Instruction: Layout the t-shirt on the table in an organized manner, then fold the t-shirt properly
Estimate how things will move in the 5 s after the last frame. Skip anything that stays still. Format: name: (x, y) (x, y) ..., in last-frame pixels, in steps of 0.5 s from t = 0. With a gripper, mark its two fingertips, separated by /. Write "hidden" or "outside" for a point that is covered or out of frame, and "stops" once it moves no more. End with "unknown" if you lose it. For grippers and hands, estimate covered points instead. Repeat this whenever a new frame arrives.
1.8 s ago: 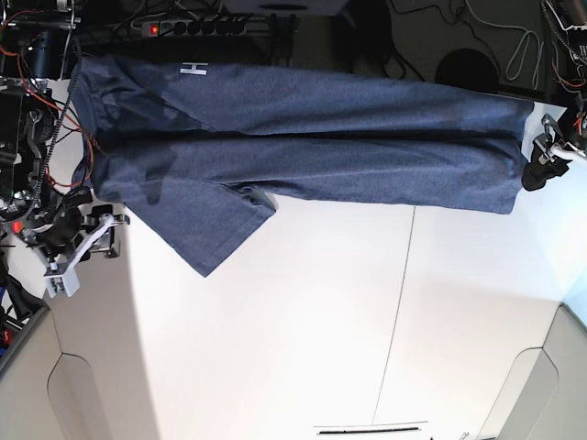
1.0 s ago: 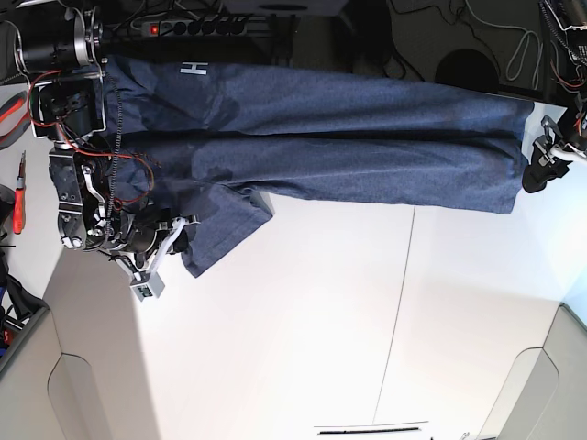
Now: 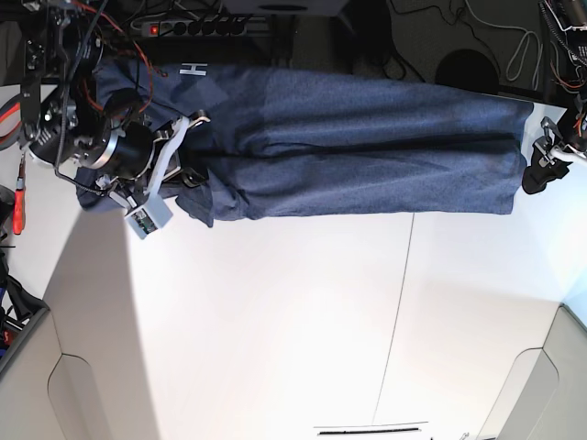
robot's right gripper: (198, 182)/(197, 182) (212, 132)/(211, 133) (226, 123)/(203, 139) (156, 169)/(155, 169) (163, 140)/(162, 140) (263, 129)/(262, 129) (185, 174)/(185, 175) (189, 153)/(188, 153) (242, 145)/(242, 145) (320, 133)/(320, 133) (177, 180)/(176, 180)

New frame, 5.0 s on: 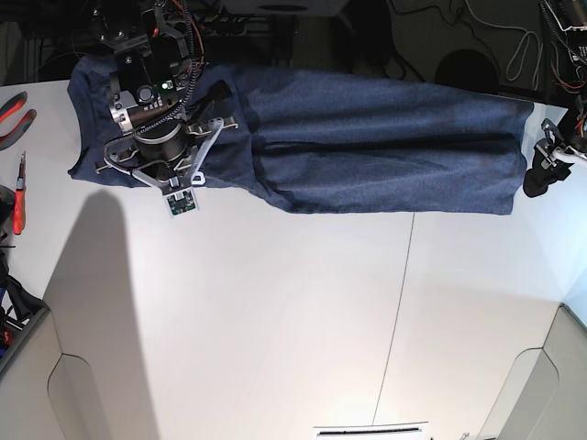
robot's left gripper: (538, 181)/(525, 189) (538, 181)/(525, 189) (538, 181)/(525, 190) (538, 182)/(526, 191) (541, 185)/(528, 193) (543, 175)/(526, 183) (556, 170)/(536, 182) (556, 144)/(539, 160) (546, 147)/(528, 161) (540, 152)/(527, 167) (517, 149)/(502, 162)
robot's right gripper: (177, 180)/(176, 180) (198, 147)/(197, 148) (300, 135)/(299, 135) (307, 155)/(306, 155) (206, 180)/(205, 181) (171, 162)/(170, 162) (169, 136)/(169, 136) (158, 146)/(157, 147) stops

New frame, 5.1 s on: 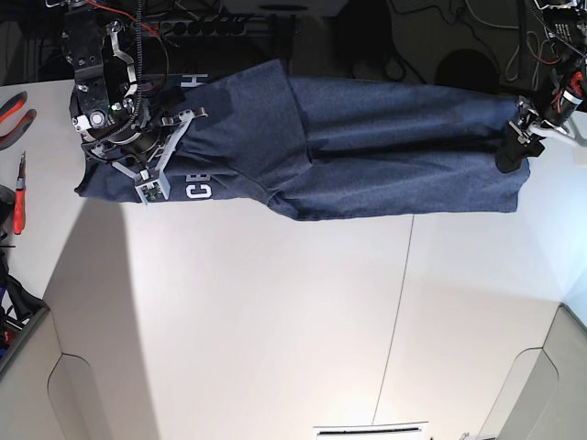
navy blue t-shirt: (300, 144) (299, 145) (299, 145) (299, 145) (299, 145) (295, 149) (267, 151) (241, 151) (231, 149) (227, 147) (226, 147)
robot's left gripper: (514, 150)/(497, 162) (534, 149)/(517, 162) (526, 148)/(508, 160) (514, 150)/(495, 161) (503, 154)/(501, 155) (491, 172)/(491, 173) (424, 179)/(423, 179) (347, 180)/(346, 180) (294, 172)/(292, 171) (258, 163)/(247, 158) (254, 200)/(244, 194)
robot's right gripper: (159, 146)/(158, 147) (159, 146)/(158, 147) (159, 146)/(158, 147) (159, 146)/(158, 147) (159, 146)/(158, 147) (157, 155)/(157, 155) (159, 177)/(159, 177) (159, 205)/(159, 205) stops

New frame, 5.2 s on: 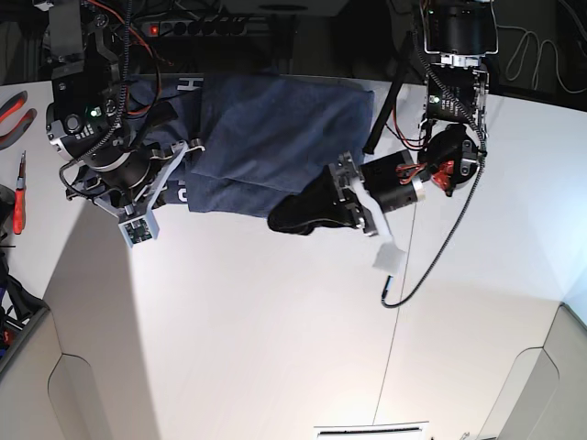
robot's left gripper: (290, 220)/(279, 216) (366, 231)/(355, 229) (367, 231)/(356, 229) stops
robot's right gripper: (155, 206)/(154, 206) (149, 204)/(129, 212) (81, 217)/(53, 220) (86, 189)/(59, 182) (72, 166)/(46, 159) (86, 151)/(64, 144) (92, 141)/(71, 134) (122, 139)/(99, 135) (118, 146)/(93, 145) (101, 148)/(73, 148) (113, 151)/(86, 151)

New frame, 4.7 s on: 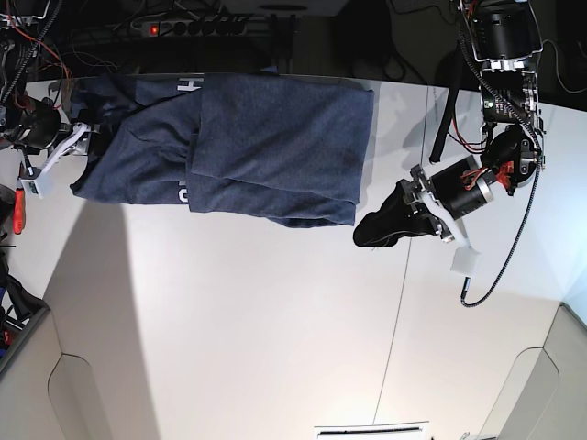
navy blue t-shirt: (227, 147) (228, 147) (229, 147) (256, 152) (299, 149) (320, 146) (326, 147) stops
robot's left gripper: (371, 233)/(359, 231) (372, 236)/(360, 234) (435, 192)/(434, 192) (426, 163)/(425, 162) (400, 158)/(400, 157) (401, 157)/(400, 157) (401, 158)/(400, 157) (401, 161)/(400, 160) (400, 165)/(399, 164) (406, 184)/(405, 184) (406, 187)/(405, 187)
robot's right gripper: (103, 150)/(75, 150) (113, 149)/(97, 150) (112, 157)/(111, 157) (160, 189)/(159, 189) (279, 174)/(278, 174) (351, 134)/(350, 135) (367, 170)/(366, 171) (387, 168)/(386, 169) (423, 158)/(407, 172) (384, 243)/(384, 243) (320, 201)/(320, 201)

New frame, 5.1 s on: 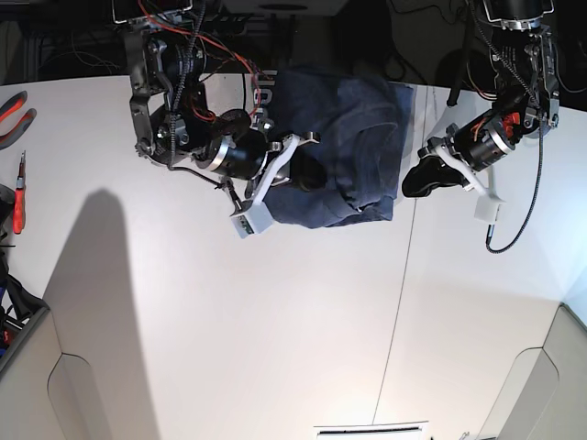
navy blue t-shirt: (328, 148) (320, 153) (317, 155) (316, 155) (274, 199) (115, 208) (96, 193) (95, 188) stops
robot's left gripper: (406, 187)/(405, 187) (406, 187)/(405, 187) (407, 190)/(406, 190) (437, 218)/(436, 218) (437, 218)/(436, 218) (437, 219)/(436, 219) (437, 220)/(436, 220) (437, 220)/(436, 219) (465, 218)/(464, 218) (528, 107)/(528, 107) (456, 12)/(456, 12)
robot's right gripper: (319, 186)/(319, 186) (297, 191)/(297, 191) (341, 217)/(341, 217) (324, 162)/(324, 162) (293, 176)/(293, 176) (119, 203)/(119, 203) (101, 200)/(101, 200) (87, 236)/(87, 236) (71, 242)/(71, 242) (94, 108)/(94, 108) (139, 18)/(139, 18)

